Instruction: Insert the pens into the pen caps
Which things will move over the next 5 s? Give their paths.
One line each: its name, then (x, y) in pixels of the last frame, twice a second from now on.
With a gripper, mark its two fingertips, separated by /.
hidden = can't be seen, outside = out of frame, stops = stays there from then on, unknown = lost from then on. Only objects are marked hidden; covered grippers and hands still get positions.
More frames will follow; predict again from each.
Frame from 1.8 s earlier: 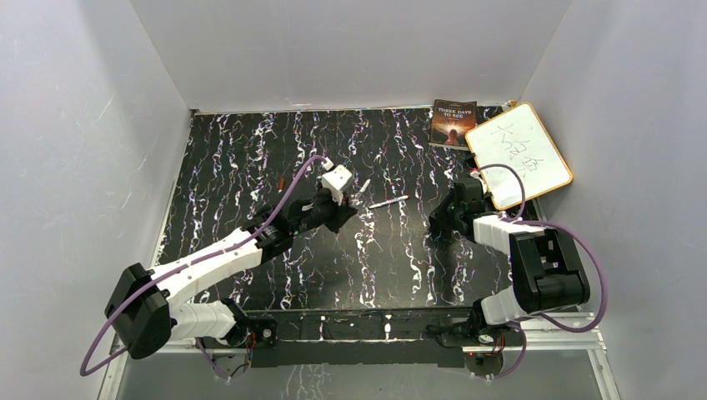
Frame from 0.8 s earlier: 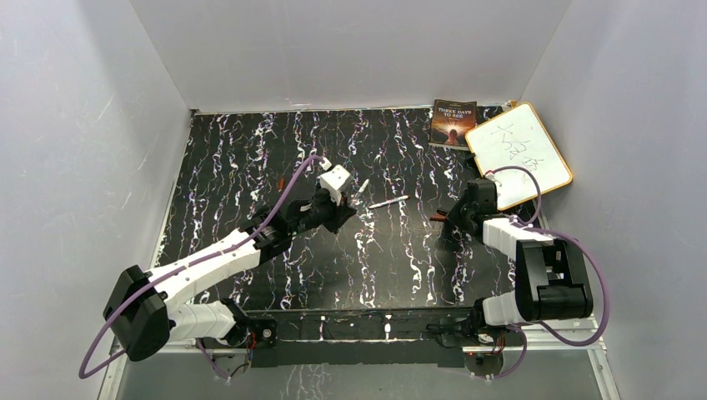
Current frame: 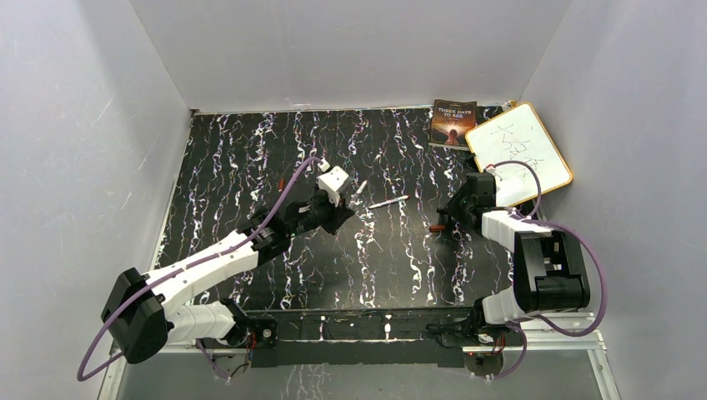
white pen with black tip: (356, 197) (351, 197) (351, 197) (351, 198) (351, 198) (355, 200) (363, 204) (369, 205) (372, 201) stops
black pen cap: (443, 211) (443, 210) hidden hidden hidden hidden (425, 181) (410, 159) (388, 156) (377, 157) (376, 157)
robot's left gripper: (352, 209)/(354, 211) (349, 210)/(350, 211) (348, 209)/(350, 211) (347, 211)/(349, 212) (347, 211)/(349, 212) (352, 214)/(354, 216) (369, 228)/(370, 230) (378, 214)/(379, 215) stops
robot's right gripper: (445, 206)/(451, 210) (443, 198)/(451, 204) (434, 204)/(443, 207) (439, 208)/(445, 210) (439, 208)/(442, 209) (437, 196)/(440, 197) (420, 161)/(422, 162) (406, 149)/(408, 149) (380, 150)/(381, 149) stops

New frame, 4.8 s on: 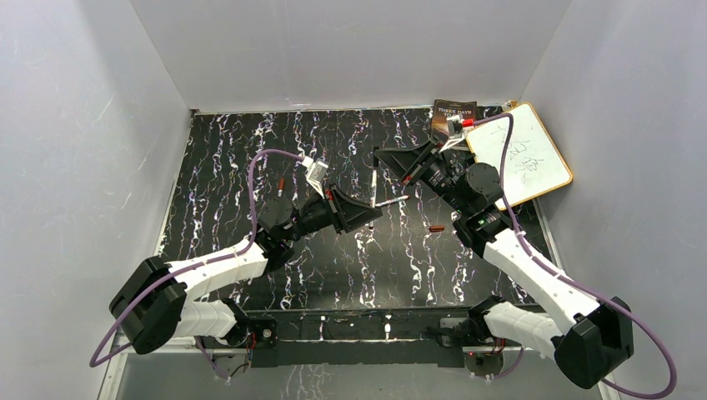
white pen with black tip: (373, 199) (373, 198) (373, 198) (373, 198) (374, 197) (376, 196) (380, 193) (376, 191) (371, 174) (350, 158) (308, 144)
black pen cap: (376, 157) (376, 156) (377, 156) (377, 156) (377, 156) (378, 157) (382, 155) (381, 155) (361, 209) (342, 227) (327, 239)
robot's left gripper: (382, 210)/(382, 211) (382, 209)/(383, 210) (382, 208)/(383, 209) (382, 209)/(383, 210) (383, 208)/(384, 209) (383, 207)/(384, 208) (388, 204)/(389, 205) (382, 199)/(383, 200) (379, 182)/(380, 183) (352, 165)/(353, 165) (306, 155)/(307, 155)
robot's right gripper: (376, 150)/(378, 149) (377, 149)/(379, 149) (377, 148)/(379, 147) (377, 148)/(379, 147) (377, 149)/(379, 149) (378, 150)/(380, 150) (382, 149)/(383, 148) (384, 149)/(385, 148) (380, 159)/(380, 159) (374, 194)/(379, 194) (345, 207)/(346, 207)

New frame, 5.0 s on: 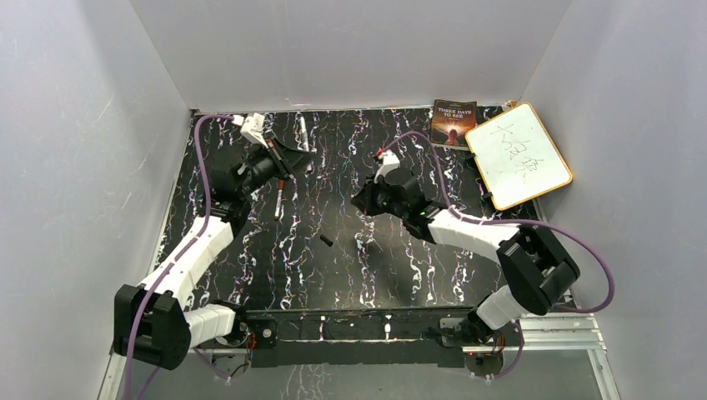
robot's left gripper: (314, 154)/(316, 154) (305, 161)/(306, 161) stops
robot's right gripper: (351, 200)/(352, 200) (332, 227)/(333, 226) (328, 231)/(329, 230) (327, 240)/(328, 240) (330, 242)/(331, 242) (331, 231)/(332, 231) (328, 224)/(329, 224) (316, 218)/(334, 213) (324, 228)/(339, 226) (323, 225)/(332, 223) (326, 224)/(332, 223)

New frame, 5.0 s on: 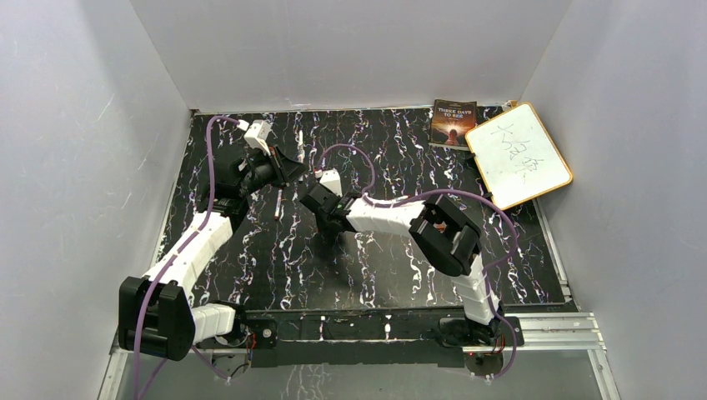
white pen with black tip: (302, 152) (302, 152) (302, 152) (298, 152) (301, 157) (310, 165) (334, 186) (339, 186) stops
black pen cap: hidden hidden hidden hidden hidden (350, 164) (347, 140) stops
robot's left gripper: (307, 166)/(308, 166) (307, 166)/(309, 166) (306, 166)/(308, 166) (302, 165)/(304, 165) (305, 158)/(306, 158) (336, 190)/(336, 190) (346, 202)/(346, 203) (347, 199)/(347, 199) stops
robot's right gripper: (325, 223)/(335, 221) (325, 219)/(333, 218) (329, 221)/(332, 220) (337, 226)/(340, 225) (349, 205)/(353, 205) (345, 150)/(347, 151) (346, 134)/(348, 134) stops

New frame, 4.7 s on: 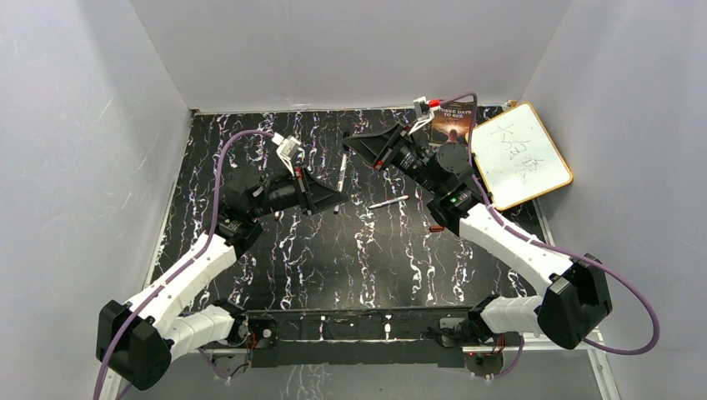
black pen cap: (346, 141) (346, 142) (344, 143) (344, 147) (344, 146) (347, 146) (347, 149) stops
robot's left gripper: (348, 195)/(349, 196) (347, 195)/(348, 195) (347, 193)/(348, 194) (347, 187)/(348, 187) (348, 180)/(349, 181) (347, 179)/(348, 181) (344, 186)/(345, 188) stops

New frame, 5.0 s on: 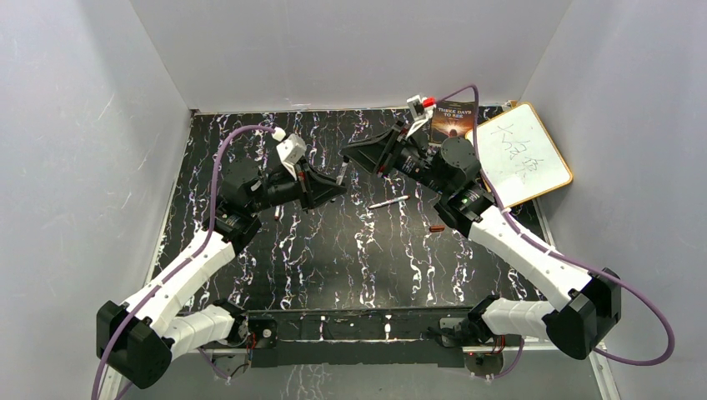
white pen with black tip: (340, 177) (341, 174) (345, 171) (348, 168) (342, 174) (336, 180) (311, 190) (292, 200) stops
robot's left gripper: (346, 186)/(347, 187) (347, 183)/(348, 185) (350, 174)/(351, 176) (353, 174)/(354, 176) (355, 180)/(356, 182) (338, 191)/(339, 192) (303, 197)/(305, 197) (291, 204)/(293, 204) (282, 199)/(294, 199) (342, 174)/(352, 179) (354, 194)/(354, 195)
robot's right gripper: (343, 147)/(346, 145) (343, 142)/(344, 141) (345, 139)/(347, 138) (349, 142)/(351, 141) (350, 145)/(356, 142) (366, 152)/(388, 146) (385, 162)/(408, 159) (386, 168)/(409, 164) (391, 168)/(414, 165) (416, 182)/(419, 182) (402, 187)/(403, 187)

